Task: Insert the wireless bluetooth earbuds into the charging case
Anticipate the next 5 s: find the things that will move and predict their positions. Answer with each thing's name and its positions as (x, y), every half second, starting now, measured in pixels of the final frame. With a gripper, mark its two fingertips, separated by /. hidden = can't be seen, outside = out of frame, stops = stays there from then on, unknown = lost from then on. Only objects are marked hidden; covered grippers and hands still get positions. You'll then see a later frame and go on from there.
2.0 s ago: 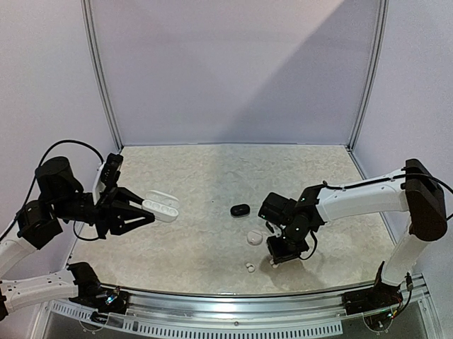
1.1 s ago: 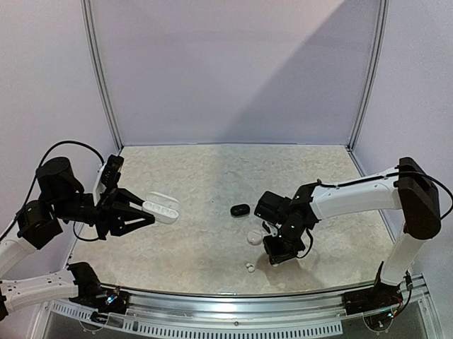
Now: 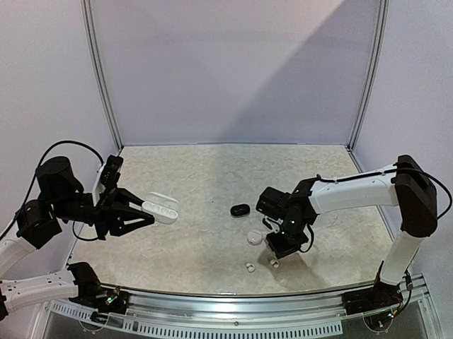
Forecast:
white charging case: (161, 208) (161, 209) (161, 209) (161, 210) (161, 210) (161, 210) (160, 212) (147, 220) (148, 226) stops
white earbud: (274, 263) (274, 263) (273, 265) (272, 266) (269, 272) (267, 275) (266, 277) (236, 225) (169, 205) (151, 205) (153, 224)
robot's left gripper: (155, 211)/(154, 217) (156, 212)/(154, 218) (156, 212)/(154, 219) (156, 212)/(154, 219) (156, 212)/(154, 219) (156, 213)/(154, 219) (155, 214)/(154, 220) (142, 222)/(139, 231) (145, 227)/(141, 237) stops
robot's right gripper: (278, 256)/(282, 255) (276, 258)/(279, 257) (275, 261)/(279, 259) (273, 264)/(278, 262) (269, 271)/(274, 269) (266, 274)/(270, 273) (266, 278)/(267, 278) (232, 223)/(234, 223) (163, 198)/(164, 196) (154, 208)/(155, 207) (158, 232)/(158, 230)

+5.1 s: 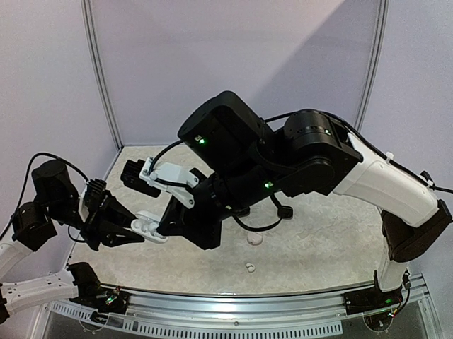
white charging case: (149, 227) (150, 228) (151, 229) (152, 228) (153, 225) (160, 221) (159, 212) stops
white earbud: (154, 229) (156, 231) (159, 232) (159, 231) (160, 229) (166, 226) (165, 216) (164, 211) (163, 212) stops
robot's left gripper: (147, 228)/(144, 237) (149, 229)/(145, 237) (149, 229)/(145, 238) (149, 228)/(146, 237) (150, 225)/(146, 233) (156, 224)/(153, 231) (154, 212)/(152, 218) stops
robot's right gripper: (160, 233)/(160, 231) (164, 236)/(165, 235) (167, 234)/(168, 232) (166, 239)/(167, 231) (164, 238)/(167, 225) (172, 206)/(179, 188) (266, 213)/(273, 211) (256, 257)/(263, 255) (251, 264)/(255, 263) stops

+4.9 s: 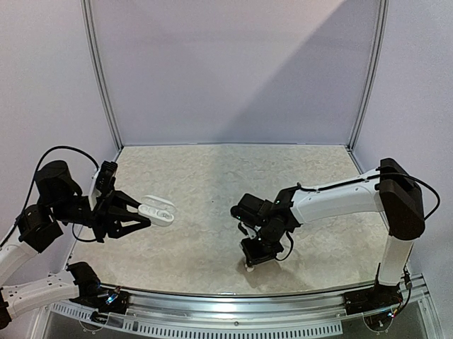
white charging case: (157, 211) (157, 211) (155, 213) (154, 230) (153, 240) (154, 239) (154, 238) (154, 237) (154, 236) (154, 234) (156, 225)
white earbud: (163, 215) (163, 215) (161, 217) (161, 235) (160, 247) (161, 246) hidden hidden hidden hidden (164, 225)
white earbud: (249, 268) (246, 268) (248, 266) (194, 218) (153, 199) (140, 225) (143, 234) (145, 236) (144, 237) hidden (149, 222)
robot's left gripper: (152, 213)/(150, 220) (152, 213)/(150, 220) (151, 215)/(148, 222) (146, 235)/(142, 244) (150, 240)/(147, 249) (151, 239)/(148, 248) (151, 237)/(147, 246) (151, 236)/(148, 245) (152, 236)/(148, 245) (154, 233)/(151, 242) (153, 229)/(151, 238)
robot's right gripper: (249, 264)/(256, 262) (246, 265)/(249, 265) (247, 262)/(249, 262) (206, 184)/(208, 184) (144, 204)/(145, 202) (136, 223)/(137, 221) (144, 230)/(144, 228) (145, 233)/(145, 231) (144, 239)/(146, 230) (138, 238)/(143, 217) (175, 165)/(185, 157)

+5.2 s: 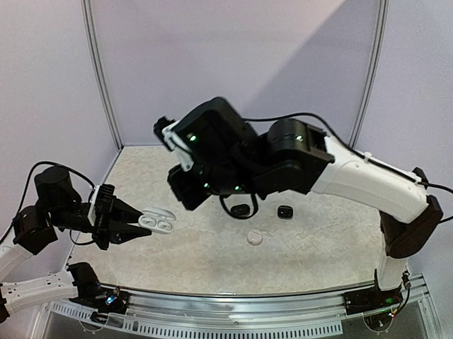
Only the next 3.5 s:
white charging case: (157, 221) (157, 223) (157, 222) (172, 216) (240, 226) (281, 239) stops
round pale pink case: (255, 237) (255, 237) (255, 237) (255, 237) (252, 232) (251, 229) stops
robot's left gripper: (152, 221)/(151, 230) (154, 218)/(153, 227) (154, 220)/(152, 228) (153, 223)/(150, 232) (131, 188)/(151, 198) (101, 203)/(126, 200) (97, 205)/(121, 198) (94, 200)/(118, 194)
robot's right gripper: (168, 185)/(176, 179) (177, 220)/(195, 201) (155, 233)/(177, 200) (157, 235)/(161, 227) (254, 243)/(260, 244) (286, 237)/(291, 240) (272, 239)/(283, 246) (288, 209)/(313, 222)

